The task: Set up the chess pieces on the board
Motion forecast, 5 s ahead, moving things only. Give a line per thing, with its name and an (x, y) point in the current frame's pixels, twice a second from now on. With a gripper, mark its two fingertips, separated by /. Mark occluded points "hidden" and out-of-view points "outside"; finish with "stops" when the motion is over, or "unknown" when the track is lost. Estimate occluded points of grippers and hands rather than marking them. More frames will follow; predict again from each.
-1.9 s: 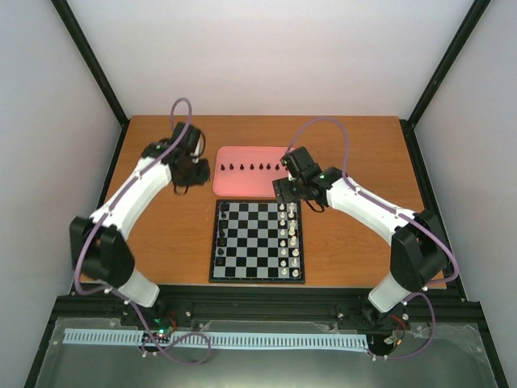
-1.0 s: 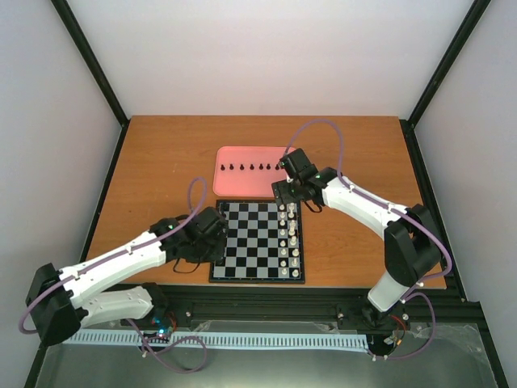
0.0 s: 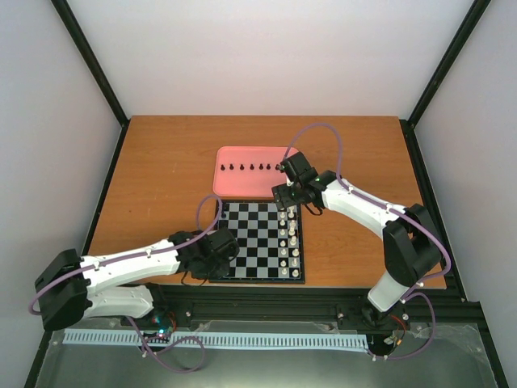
robot's left gripper: (219, 270)/(221, 270) (217, 268)/(219, 268) (221, 266)/(222, 265) (211, 271)/(213, 271) (216, 268)/(218, 267) (217, 268)/(218, 268) (218, 267)/(221, 267) (215, 268)/(222, 267) (207, 259)/(226, 258) (200, 223)/(224, 221) (187, 179)/(213, 175)
robot's right gripper: (274, 198)/(302, 189) (274, 198)/(303, 190) (274, 199)/(303, 190) (275, 201)/(303, 193) (275, 201)/(303, 192) (275, 201)/(303, 192) (275, 201)/(303, 192) (276, 203)/(304, 194) (275, 201)/(304, 192) (270, 169)/(300, 161) (271, 150)/(291, 148)

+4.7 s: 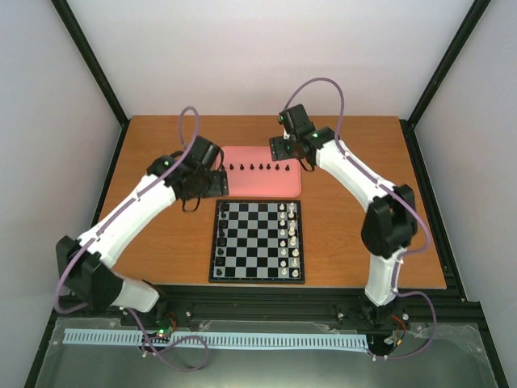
robot's left gripper: (196, 190)/(224, 187) (187, 180)/(214, 175) (188, 181)/(217, 176) (188, 181)/(216, 176) (189, 183)/(217, 179) (189, 183)/(218, 179) (189, 183)/(217, 178) (187, 186)/(216, 182) (166, 202)/(193, 193) (164, 209)/(192, 199) (165, 209)/(192, 199)
robot's right gripper: (271, 150)/(298, 145) (279, 158)/(296, 156) (281, 166)/(296, 164) (281, 169)/(293, 168) (282, 164)/(290, 163) (283, 165)/(290, 164) (287, 167)/(290, 167) (280, 164)/(283, 163) (236, 198)/(238, 197) (232, 208)/(235, 207) (232, 206)/(235, 205)

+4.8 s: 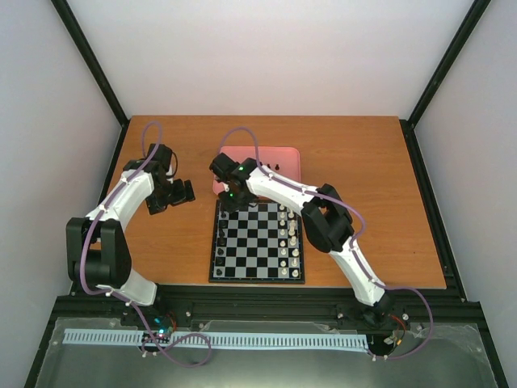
robot's right gripper: (232, 207)/(235, 206) (233, 205)/(235, 204) (230, 206)/(238, 202) (229, 193)/(242, 187) (266, 159)/(279, 157) (270, 166)/(281, 164) (273, 170)/(282, 168) (274, 165)/(281, 164) (277, 166)/(281, 165) (280, 167)/(282, 166) (234, 209)/(237, 207)

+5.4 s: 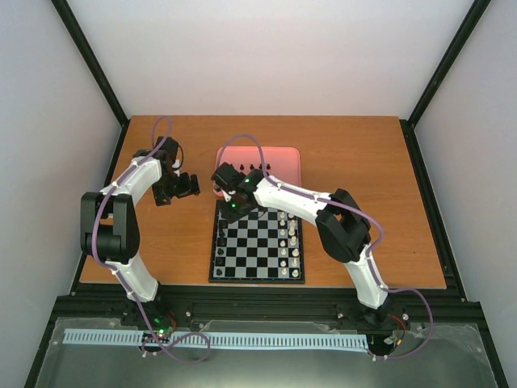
robot's right gripper: (230, 216)/(232, 214) (230, 212)/(233, 211) (230, 211)/(233, 210) (229, 214)/(234, 212) (229, 213)/(238, 208) (244, 174)/(259, 169) (266, 165)/(279, 163) (264, 168)/(277, 165) (266, 165)/(276, 163) (267, 164)/(272, 163) (272, 164)/(275, 164)

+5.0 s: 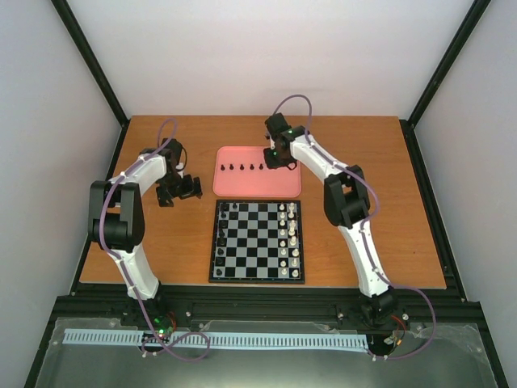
robot's right gripper: (272, 164)/(275, 164) (244, 195)/(247, 194) (231, 215)/(234, 213) (228, 221)/(231, 220) (229, 222)/(231, 221) (228, 223)/(233, 220) (228, 223)/(236, 218) (230, 177)/(246, 170) (256, 164)/(270, 160) (255, 167)/(267, 164) (259, 165)/(263, 164)

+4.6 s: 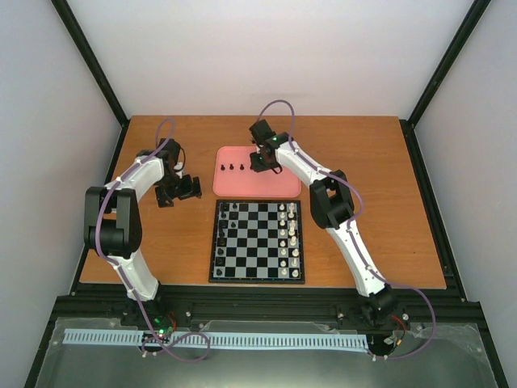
robot's right gripper: (256, 167)/(266, 165) (260, 164)/(262, 164) (263, 163)/(266, 162) (232, 226)/(234, 224) (228, 229)/(230, 228) (226, 232)/(228, 230) (227, 231)/(229, 230) (227, 233)/(231, 230) (227, 234)/(232, 229) (227, 222)/(237, 214) (239, 158)/(254, 153)

